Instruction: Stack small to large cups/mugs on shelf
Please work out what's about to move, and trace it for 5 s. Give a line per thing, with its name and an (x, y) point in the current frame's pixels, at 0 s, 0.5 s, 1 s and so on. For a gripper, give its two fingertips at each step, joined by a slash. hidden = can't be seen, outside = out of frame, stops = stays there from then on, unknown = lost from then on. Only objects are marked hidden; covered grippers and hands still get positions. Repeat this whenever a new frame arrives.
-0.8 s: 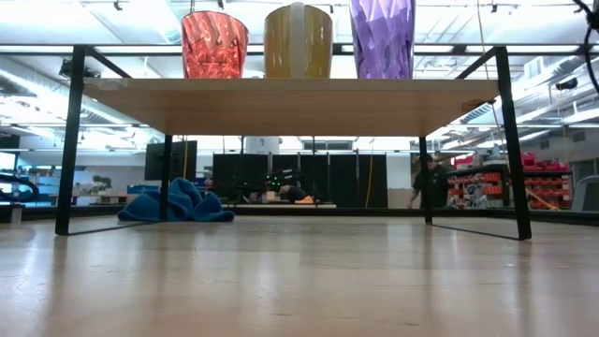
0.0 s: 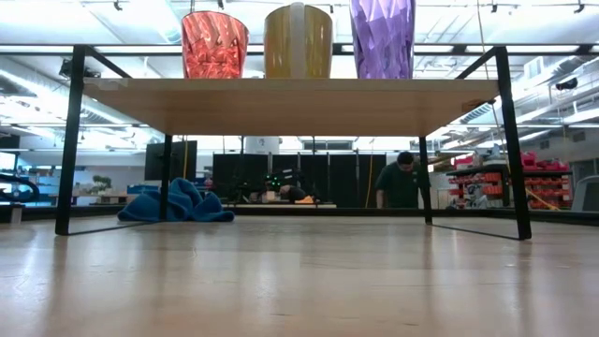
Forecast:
robot's left gripper: outside outside outside outside (113, 25)/(116, 21) (138, 56)/(141, 53) (148, 89)/(151, 86) (150, 110)/(154, 107) stops
robot's right gripper: outside outside outside outside outside outside outside outside (595, 7)/(592, 9) stops

